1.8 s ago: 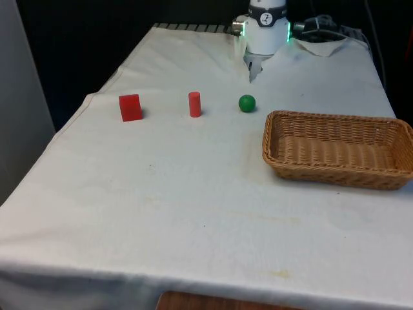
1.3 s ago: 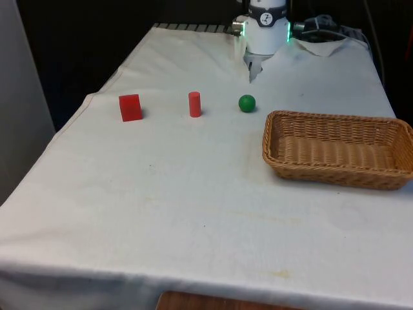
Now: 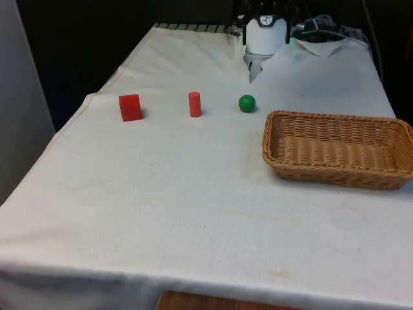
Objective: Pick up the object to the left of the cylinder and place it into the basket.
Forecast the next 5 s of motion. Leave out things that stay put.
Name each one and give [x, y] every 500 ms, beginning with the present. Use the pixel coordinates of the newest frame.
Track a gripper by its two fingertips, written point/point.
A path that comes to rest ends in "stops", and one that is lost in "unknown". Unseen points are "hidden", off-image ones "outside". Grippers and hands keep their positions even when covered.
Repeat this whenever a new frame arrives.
robot gripper: [244, 44]/[287, 43] [242, 55]/[283, 55] [240, 67]/[279, 67] [237, 78]/[276, 78] [231, 87]/[268, 88] [223, 97]/[258, 99] [218, 99]/[253, 102] stops

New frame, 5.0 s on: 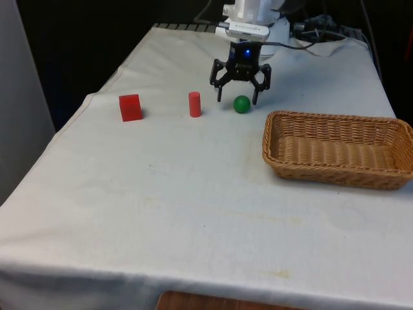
green ball: [241, 104] [241, 104] [240, 104] [237, 105] [239, 98] [241, 91] [249, 88] [260, 90] [273, 96] [291, 104] [309, 113]
robot gripper: [219, 101]/[254, 104] [218, 105]/[253, 108] [221, 109]/[250, 110] [227, 112]/[246, 110] [229, 105]/[248, 105] [230, 98]/[250, 99] [238, 96]/[259, 96] [248, 98]/[270, 99] [259, 104]/[282, 105] [277, 113]/[301, 114] [295, 121]/[319, 122]

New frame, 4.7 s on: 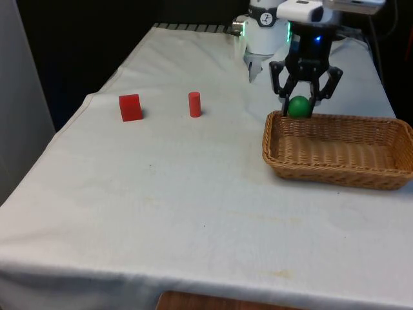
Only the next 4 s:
green ball: [299, 107] [314, 119] [317, 140] [314, 146] [314, 152] [315, 157] stops
robot gripper: [284, 116]/[308, 118] [299, 126]/[323, 128] [302, 144]/[328, 147] [299, 140]/[334, 144] [299, 127]/[340, 131] [299, 113]/[345, 118] [299, 95]/[349, 100] [299, 70]/[351, 75] [298, 56]/[352, 61]

